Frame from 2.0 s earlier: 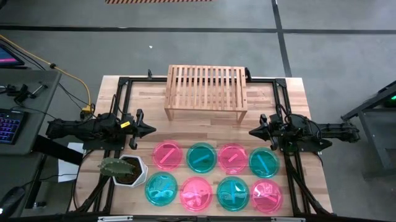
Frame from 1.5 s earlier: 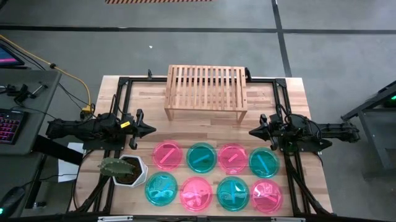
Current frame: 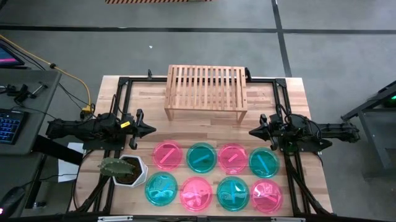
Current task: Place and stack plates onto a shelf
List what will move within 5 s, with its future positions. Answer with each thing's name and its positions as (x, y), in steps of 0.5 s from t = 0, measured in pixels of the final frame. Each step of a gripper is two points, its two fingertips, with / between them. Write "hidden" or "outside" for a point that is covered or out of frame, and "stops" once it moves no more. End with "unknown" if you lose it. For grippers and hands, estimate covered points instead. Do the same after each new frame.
pink plastic plate: (233, 158) (233, 158) (233, 158) (233, 158) (233, 158) (233, 158) (233, 158) (232, 158) (233, 160) (235, 163) (225, 146)
robot's right gripper: (249, 133)/(249, 133) (249, 133)/(249, 133) (257, 106)/(257, 106) (256, 111)/(256, 111) (247, 158)/(249, 155) (243, 153)/(249, 150) (242, 152)/(247, 149) (242, 152)/(245, 150) (243, 152)/(243, 152) (246, 152)/(246, 152) (234, 149)/(234, 149)

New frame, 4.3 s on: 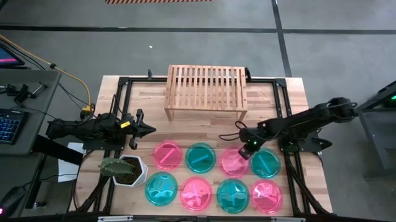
pink plastic plate: (235, 162) (235, 164) (210, 119) (226, 90) (229, 87) (230, 91) stops
robot's left gripper: (156, 131)/(156, 131) (156, 131)/(156, 131) (156, 131)/(156, 131) (156, 131)/(156, 131) (156, 131)/(156, 131) (156, 131)/(156, 131) (156, 131)/(156, 131) (156, 128)/(156, 128) (152, 116)/(152, 116) (182, 145)/(182, 145) (190, 150)/(190, 151)
robot's right gripper: (246, 153)/(246, 153) (245, 153)/(245, 153) (223, 115)/(223, 115) (242, 82)/(242, 82) (244, 82)/(244, 82) (246, 76)/(248, 75) (251, 95)/(254, 92) (254, 104)/(252, 101) (247, 107)/(245, 104) stops

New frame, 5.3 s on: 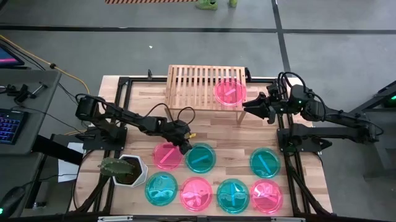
teal plastic plate: (200, 158) (200, 158) (200, 158) (201, 159) (202, 162) (202, 134) (196, 112) (188, 91) (186, 88) stops
robot's left gripper: (189, 146)/(191, 149) (190, 140)/(193, 144) (189, 144)/(193, 148) (190, 149)/(193, 151) (192, 151)/(193, 151) (193, 128)/(193, 128) (170, 86)/(170, 86) (172, 86)/(172, 86) (169, 79)/(172, 80) (162, 70)/(164, 72) (172, 97)/(172, 101)
robot's right gripper: (244, 109)/(243, 105) (244, 109)/(243, 105) (244, 109)/(243, 106) (244, 109)/(243, 106) (244, 109)/(243, 106) (244, 109)/(243, 106) (244, 109)/(243, 106) (244, 109)/(243, 106) (244, 109)/(243, 106) (242, 101)/(242, 98) (240, 101)/(240, 98)

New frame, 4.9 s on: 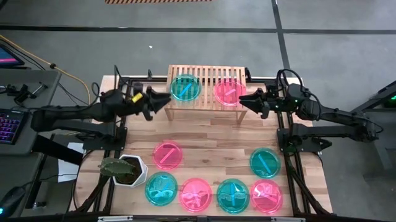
pink plastic plate: (168, 155) (168, 155) (168, 155) (168, 155) (168, 155) (172, 155) (188, 142) (217, 103) (231, 88) (231, 89) (230, 91)
robot's left gripper: (171, 95)/(171, 98) (174, 102)/(174, 105) (168, 133)/(172, 136) (157, 143)/(161, 145) (157, 144)/(161, 147) (161, 146)/(161, 146) (176, 130)/(176, 130) (205, 82)/(205, 82) (219, 83)/(219, 83) (217, 82)/(219, 83) (214, 75)/(219, 77)
robot's right gripper: (240, 101)/(239, 98) (240, 101)/(240, 98) (239, 101)/(239, 98) (238, 103)/(238, 100) (238, 104)/(238, 101) (238, 104)/(238, 101) (238, 102)/(238, 100) (250, 89)/(247, 85) stops

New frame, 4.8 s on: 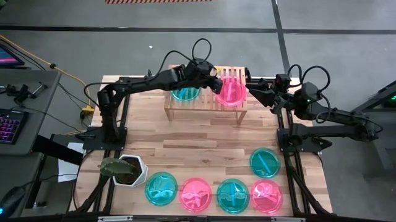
teal plastic plate: (265, 163) (265, 163) (265, 163) (265, 163) (265, 163) (265, 163) (264, 163) (250, 164) (231, 156) (208, 112) (190, 84)
teal plastic plate: (233, 196) (233, 196) (233, 196) (233, 196) (233, 196) (233, 196) (233, 196) (231, 199) (229, 202) stops
robot's left gripper: (217, 79)/(221, 81) (207, 66)/(210, 71) (188, 98)/(189, 104) (183, 95)/(184, 101) (183, 93)/(184, 99) (183, 93)/(184, 99) (183, 93)/(184, 99) (182, 93)/(183, 98) (176, 89)/(177, 95) (176, 87)/(177, 93) (171, 82)/(171, 87)
robot's right gripper: (250, 90)/(246, 86) (249, 90)/(246, 86) (246, 92)/(243, 88) (244, 122)/(244, 120) (262, 150)/(267, 147) (262, 149)/(267, 145) (261, 152)/(264, 148) (260, 152)/(260, 151) (240, 151)/(240, 151) (220, 114)/(220, 114) (203, 78)/(203, 78)

